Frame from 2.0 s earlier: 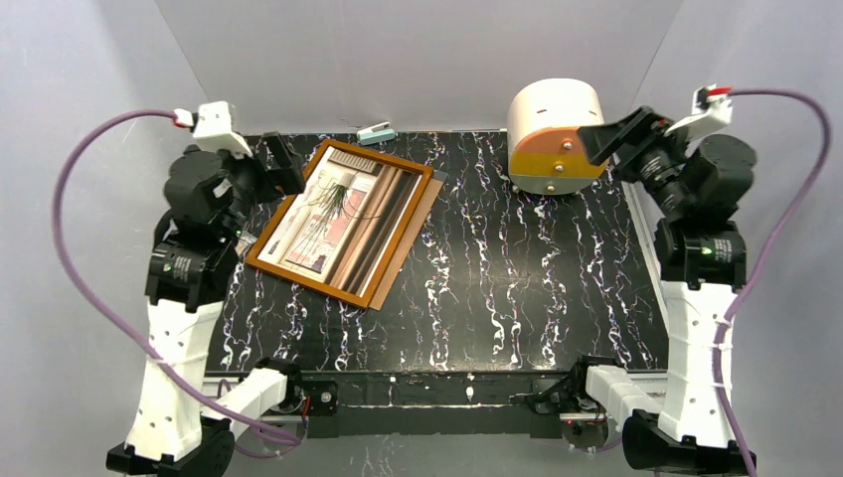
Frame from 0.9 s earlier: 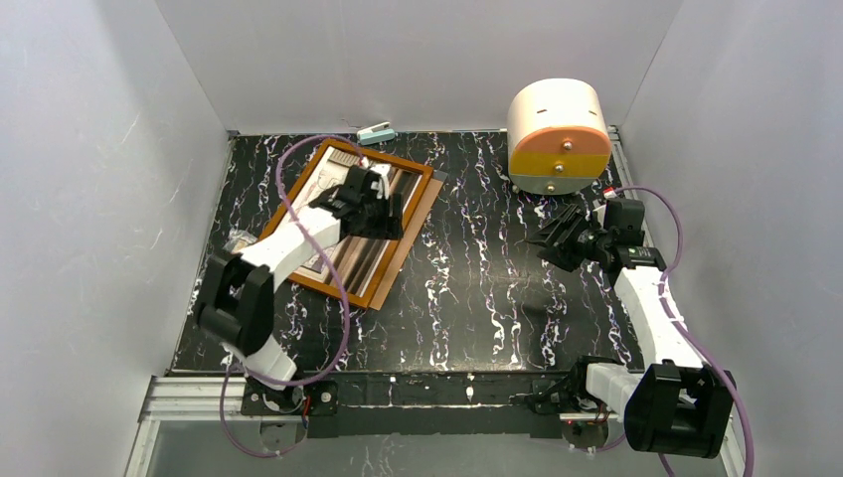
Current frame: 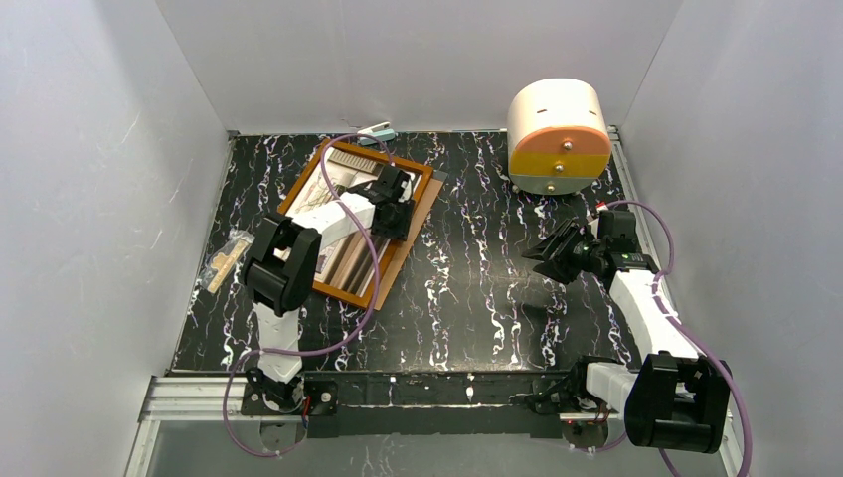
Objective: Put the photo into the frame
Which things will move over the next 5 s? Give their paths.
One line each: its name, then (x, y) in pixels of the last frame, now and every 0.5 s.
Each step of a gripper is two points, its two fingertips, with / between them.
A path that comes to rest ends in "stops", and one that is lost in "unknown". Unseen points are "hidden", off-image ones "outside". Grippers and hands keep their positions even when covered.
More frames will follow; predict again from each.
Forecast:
wooden picture frame: (339, 223) (339, 223) (333, 202) (333, 174) (377, 176) (421, 187) (430, 179) (433, 195) (439, 209) (438, 210) (448, 196)
robot's left gripper: (389, 235)/(402, 238) (393, 237)/(399, 239) (388, 202)/(395, 204) (386, 172)/(394, 173) (413, 161)/(420, 159) (445, 163)/(449, 159) (445, 159)/(448, 154) (438, 168)/(443, 163) (420, 170)/(441, 154) (363, 172)/(398, 158) (343, 179)/(383, 167)
robot's right gripper: (524, 254)/(534, 267) (524, 253)/(534, 266) (515, 245)/(525, 263) (493, 240)/(502, 259) (446, 221)/(450, 232) (426, 186)/(424, 195) (426, 192)/(425, 195) (424, 202)/(424, 205) (426, 206)/(428, 211) (416, 200)/(419, 204) (401, 193)/(406, 197)

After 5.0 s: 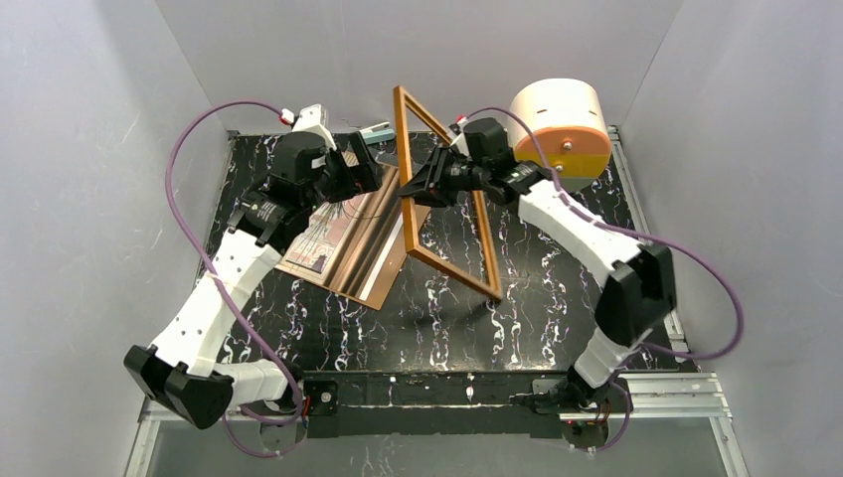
wooden picture frame: (449, 195) (456, 208) (456, 233) (476, 254) (485, 263) (485, 262) (485, 261) (485, 261) (485, 261) (486, 261) (504, 256)
rounded cream drawer box: (557, 136) (557, 136) (561, 136) (576, 138) (584, 140) stops
robot's left gripper: (341, 179)/(381, 168) (311, 184)/(352, 169) (315, 195)/(352, 180) (318, 239)/(350, 223) (319, 241)/(350, 225) (319, 240)/(350, 224) (326, 237)/(357, 222) (334, 240)/(363, 225) (331, 242)/(359, 226) (327, 264)/(354, 246) (324, 265)/(351, 246)
robot's right gripper: (400, 194)/(405, 199) (390, 215)/(396, 219) (383, 247)/(390, 251) (404, 265)/(411, 269) (409, 270)/(416, 273) (408, 265)/(424, 271) (437, 229)/(461, 237) (453, 240)/(468, 246) (387, 244)/(399, 249) (400, 236)/(417, 243) (413, 230)/(430, 238)

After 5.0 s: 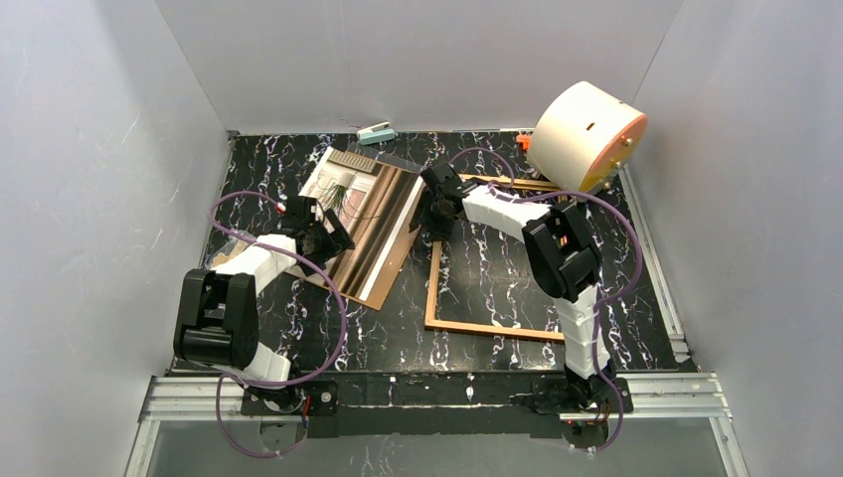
robot's left gripper: (324, 265)/(351, 246) (324, 236)/(352, 218) (333, 237)/(359, 220) (330, 238)/(356, 220) (329, 237)/(354, 220) (329, 237)/(351, 223) (327, 237)/(350, 223) (327, 236)/(350, 222) (326, 234)/(350, 222) (333, 220)/(357, 208) (338, 207)/(360, 196)
robot's right gripper: (413, 231)/(430, 238) (422, 190)/(438, 199) (420, 180)/(435, 187) (428, 181)/(444, 188) (428, 181)/(440, 188) (429, 187)/(434, 190) (430, 174)/(443, 181) (426, 172)/(438, 180) (426, 166)/(439, 176) (424, 162)/(437, 172) (420, 168)/(427, 173)

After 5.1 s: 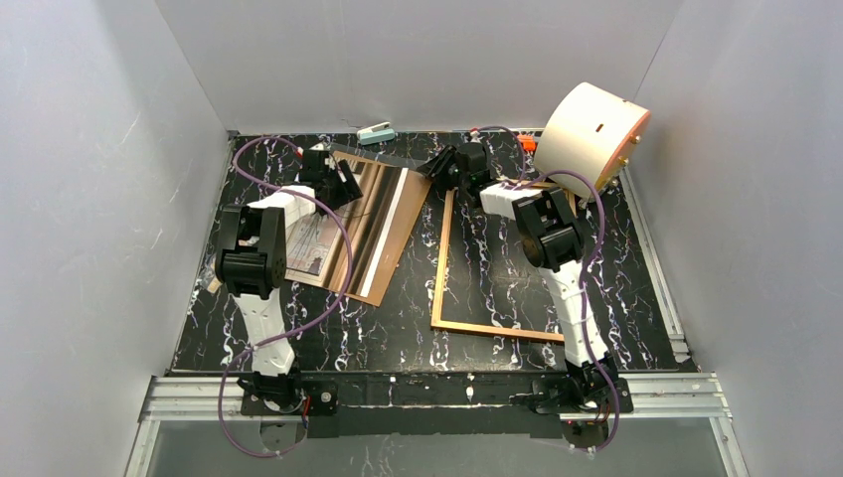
photo of plant by window: (339, 221) (339, 221) (337, 222) (335, 222) (335, 224) (339, 231) (343, 237) stops
clear plastic sheet: (357, 216) (356, 215) (353, 214) (352, 213) (353, 210) (362, 208) (386, 218) (419, 243) (453, 269) (464, 290) (452, 302)
robot's left gripper: (338, 206)/(360, 195) (339, 206)/(360, 195) (338, 206)/(359, 195) (337, 209)/(359, 198) (335, 210)/(358, 197) (320, 190)/(351, 175) (327, 203)/(358, 187) (353, 232)/(383, 219) (364, 266)/(393, 255) (370, 268)/(390, 258) (375, 267)/(393, 255)
robot's right gripper: (418, 170)/(425, 175) (411, 177)/(416, 182) (395, 197)/(398, 199) (396, 200)/(400, 202) (396, 199)/(396, 199) (407, 184)/(407, 184) (452, 167)/(452, 167) (504, 231)/(504, 231) (503, 246)/(503, 246) (501, 262)/(501, 262) (494, 263)/(505, 282)

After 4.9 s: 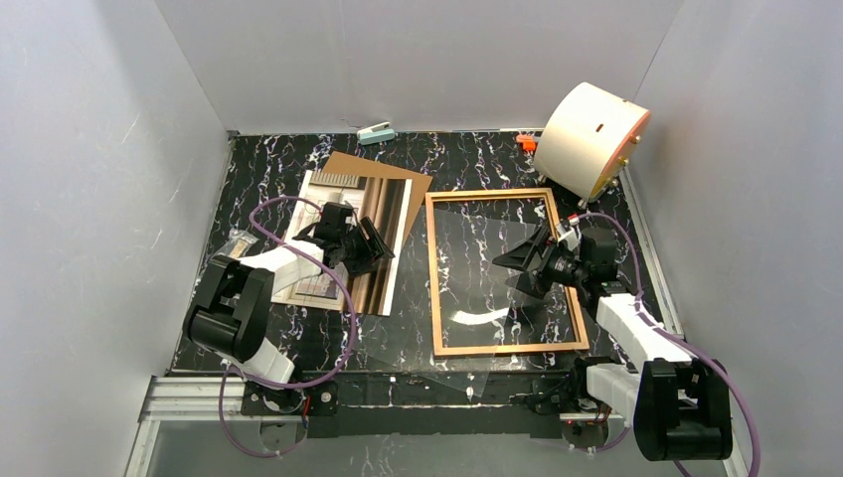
wooden picture frame: (501, 270) (501, 270) (501, 270) (501, 270) (498, 270) (487, 267) (476, 265) (469, 264) stops
clear plastic sheet: (453, 302) (447, 303) (478, 263) (518, 217) (540, 186) (522, 193) (504, 200) (480, 201) (444, 185) (429, 170) (431, 159)
robot's left gripper: (375, 267)/(392, 255) (377, 266)/(394, 254) (374, 266)/(396, 253) (387, 259)/(415, 252) (414, 266)/(440, 264) (425, 261)/(433, 261) (399, 246)/(408, 245) (376, 220)/(404, 211) (345, 146)/(368, 133) (331, 116)/(338, 114) (357, 123)/(360, 121)
robot's right gripper: (494, 260)/(505, 279) (483, 287)/(491, 295) (490, 267)/(490, 267) (524, 215)/(524, 215) (566, 182)/(566, 182) (561, 183)/(561, 183) (535, 185)/(535, 185) (512, 183)/(512, 183) (487, 164)/(487, 164) stops

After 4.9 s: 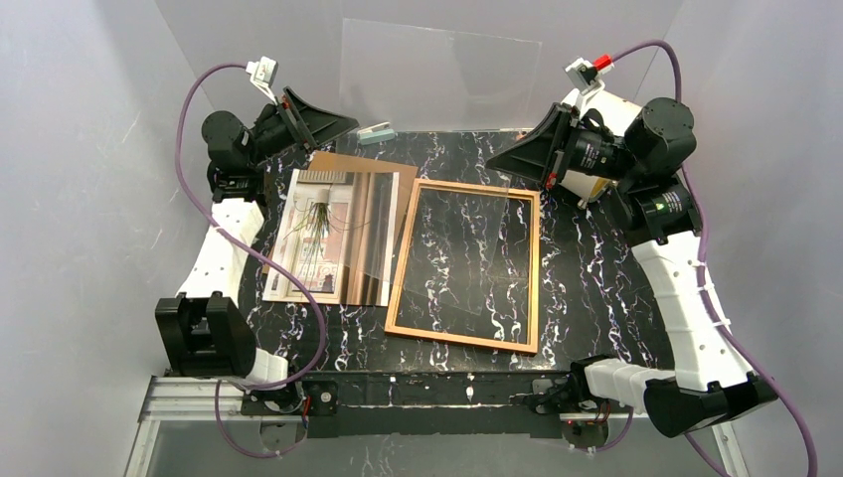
clear plastic sheet: (432, 161) (424, 152) (415, 144) (407, 136) (404, 131) (403, 131) (410, 151) (434, 206) (448, 225) (461, 243) (463, 238)
robot's left gripper: (355, 122)/(358, 120) (358, 124)/(359, 124) (358, 122)/(358, 122) (343, 87)/(343, 86) (332, 75)/(332, 74) (333, 81)/(333, 80) (340, 102)/(336, 97) (352, 189)/(359, 164) (368, 237)/(385, 218) (379, 249)/(396, 236) (385, 249)/(401, 239)
robot's right gripper: (486, 159)/(486, 159) (487, 161)/(487, 161) (490, 176)/(491, 175) (493, 174)/(493, 167) (476, 169)/(472, 166) (476, 151)/(475, 150) (473, 154)/(473, 154) (487, 195)/(487, 195) (493, 219)/(493, 219) (496, 225)/(496, 225) (494, 216)/(494, 216)

